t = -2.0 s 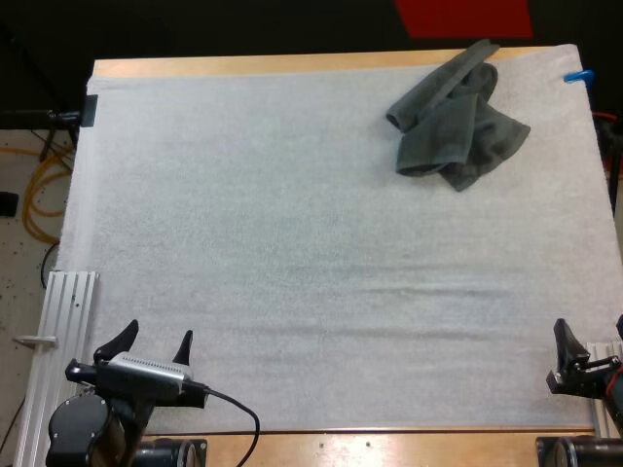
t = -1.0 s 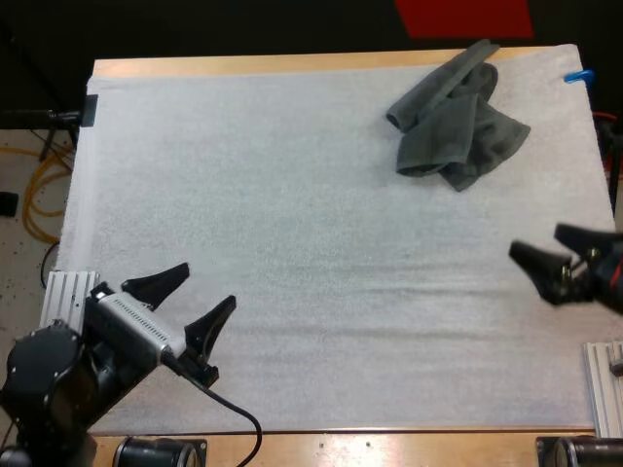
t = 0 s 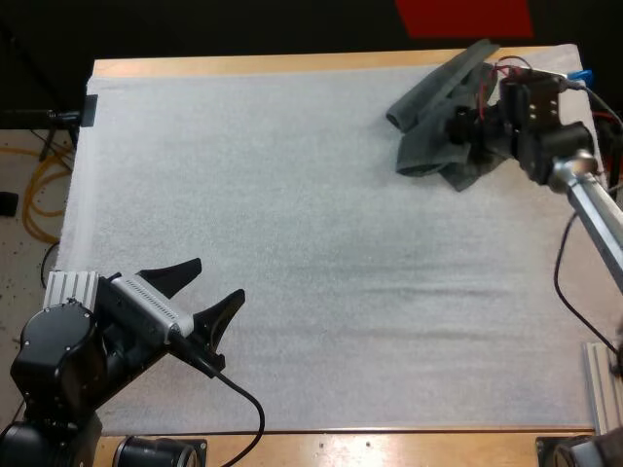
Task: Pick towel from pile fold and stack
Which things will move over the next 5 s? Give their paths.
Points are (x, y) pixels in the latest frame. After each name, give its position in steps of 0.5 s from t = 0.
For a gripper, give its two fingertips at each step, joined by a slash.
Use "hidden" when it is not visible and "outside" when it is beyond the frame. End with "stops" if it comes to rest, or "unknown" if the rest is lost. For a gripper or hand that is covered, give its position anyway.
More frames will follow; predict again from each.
dark grey towel: (458, 137) (462, 119) (466, 100) (482, 93) (496, 124) (397, 230) (356, 272) (356, 272) (356, 272) (357, 273) (391, 214)
robot's left gripper: (202, 270)/(240, 295) (202, 270)/(240, 295) (202, 269)/(240, 294) (202, 269)/(240, 294) (203, 277)/(240, 301) (203, 280)/(241, 303) (204, 283)/(241, 305) (203, 313)/(240, 330) (203, 327)/(240, 343) stops
robot's right gripper: (459, 122)/(506, 113) (449, 136)/(483, 131) (463, 128)/(464, 128) (512, 16)/(514, 15) (516, 108)/(517, 107) (411, 205)/(414, 203) (375, 242)/(410, 201) (381, 274)/(413, 240) (348, 281)/(378, 256) (358, 271)/(362, 268) (381, 203)/(382, 202)

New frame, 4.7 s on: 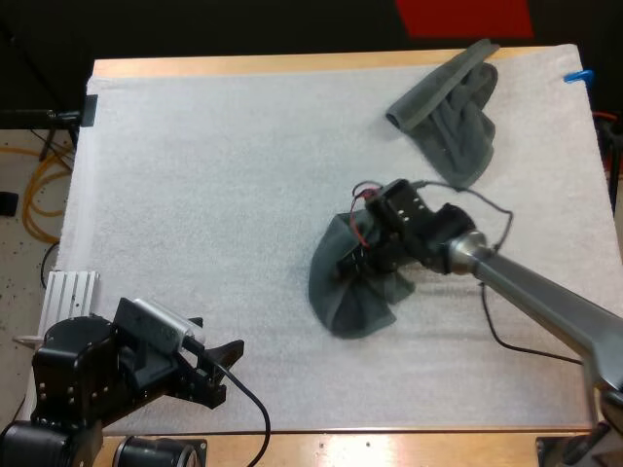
dark grey towel: (357, 273) (414, 175) (375, 250) (336, 292) (328, 301) (328, 301) (328, 301) (376, 247) (424, 193) (414, 209) (332, 272)
robot's right gripper: (359, 253)/(360, 252) (434, 167)/(435, 167) (384, 234)/(386, 233) (348, 296)/(382, 258) (375, 294)/(410, 262) (398, 273)/(425, 259) (375, 281)/(395, 271) (387, 280)/(388, 279) (420, 122)/(422, 121) (375, 201)/(376, 200) (269, 292)/(269, 290)

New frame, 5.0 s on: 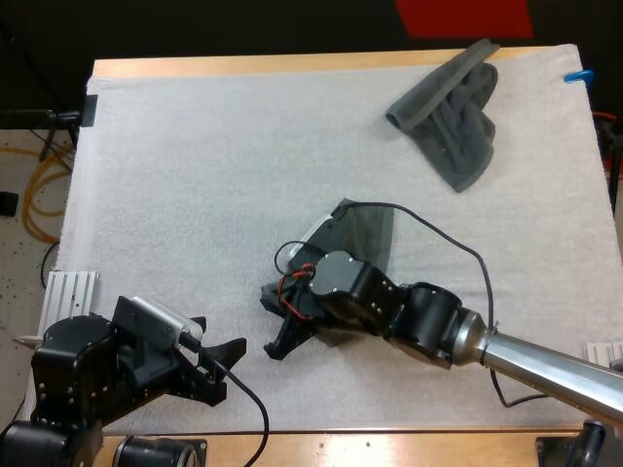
dark grey towel: (332, 272) (320, 289) (320, 289) (320, 289) (320, 289) (320, 289) (321, 289) (336, 291) (349, 300) (363, 309) (366, 311)
robot's left gripper: (206, 327)/(242, 342) (206, 327)/(242, 342) (206, 327)/(242, 342) (206, 327)/(242, 342) (212, 329)/(246, 346) (212, 329)/(246, 346) (212, 328)/(246, 345) (212, 326)/(246, 346) (254, 339)/(282, 369) (325, 343)/(348, 379) (334, 343)/(359, 374)
robot's right gripper: (269, 292)/(269, 290) (245, 306)/(266, 263) (321, 258)/(351, 222) (387, 200)/(416, 183) (382, 212)/(409, 199) (372, 210)/(397, 200) (387, 213)/(389, 213) (430, 223)/(431, 222) (477, 306)/(478, 306) (481, 310)/(482, 309) (481, 310)/(482, 309)

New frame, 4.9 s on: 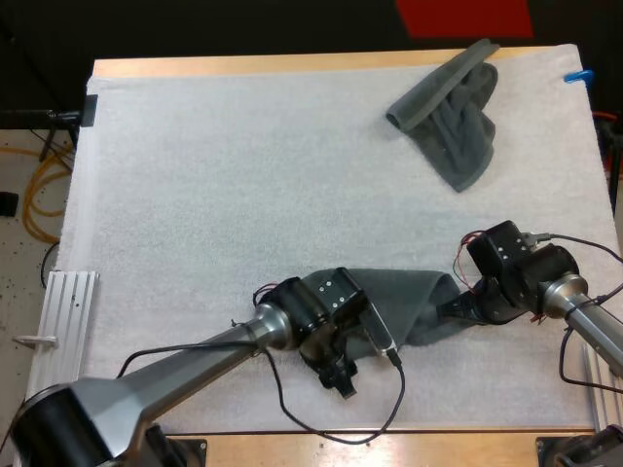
dark grey towel: (366, 310) (367, 311) (382, 315) (377, 319) (383, 297) (387, 329) (379, 340) (362, 304) (355, 277) (350, 259) (348, 255)
robot's left gripper: (334, 343)/(359, 375) (332, 350)/(353, 375) (343, 361)/(344, 363) (345, 329)/(346, 330) (342, 296)/(343, 297) (336, 351)/(337, 352) (330, 337)/(331, 338) (305, 240)/(306, 240) (299, 219)/(300, 219) (275, 203)/(295, 209) (247, 154)/(282, 165)
robot's right gripper: (481, 310)/(482, 309) (481, 310)/(482, 309) (478, 287)/(479, 286) (494, 284)/(495, 283) (489, 239)/(490, 238) (482, 280)/(483, 279) (457, 283)/(458, 282) (411, 203)/(412, 202) (408, 183)/(409, 182) (406, 155)/(427, 151) (421, 141)/(465, 127)

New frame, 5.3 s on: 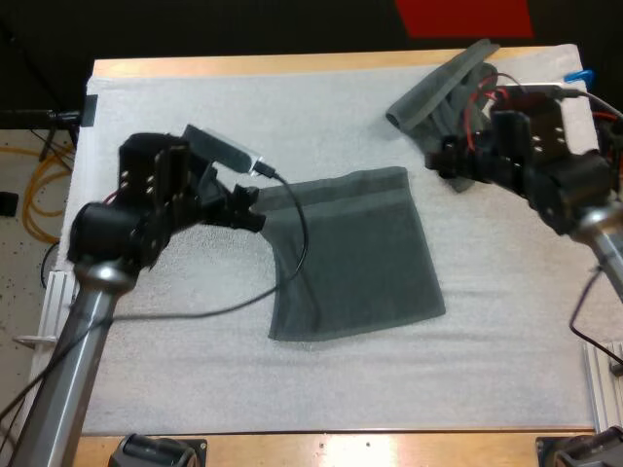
robot's left gripper: (224, 171)/(263, 183) (182, 227)/(225, 237) (197, 294)/(235, 300) (201, 299)/(238, 304) (201, 299)/(238, 304) (223, 309)/(257, 311) (263, 311)/(292, 304) (288, 324)/(312, 314) (303, 327)/(305, 326) (293, 336)/(294, 336) (282, 353)/(283, 353)
robot's right gripper: (443, 150)/(491, 132) (486, 217)/(539, 198) (470, 304)/(514, 296) (433, 301)/(467, 303) (420, 299)/(444, 303) (439, 302)/(439, 303) (438, 303)/(439, 303) (438, 303)/(439, 303) (438, 303)/(439, 303) (438, 297)/(438, 297) (451, 305)/(451, 305)

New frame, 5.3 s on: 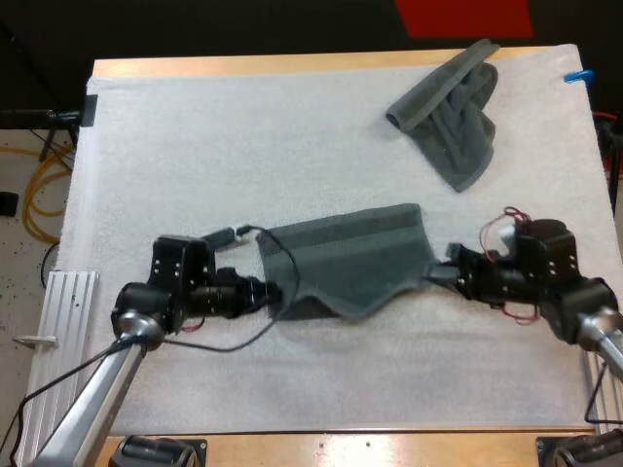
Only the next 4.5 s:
robot's left gripper: (285, 289)/(285, 289) (276, 258)/(277, 258) (277, 249)/(279, 247) (271, 221)/(294, 214) (222, 230)/(257, 234) (202, 284)/(240, 292) (202, 285)/(239, 291) stops
robot's right gripper: (433, 271)/(433, 271) (422, 231)/(423, 231) (416, 223)/(420, 224) (401, 188)/(428, 185) (429, 210)/(470, 197) (461, 236)/(510, 221) (461, 210)/(502, 202) (443, 226)/(478, 222) (403, 236)/(433, 228) (390, 246)/(414, 239)

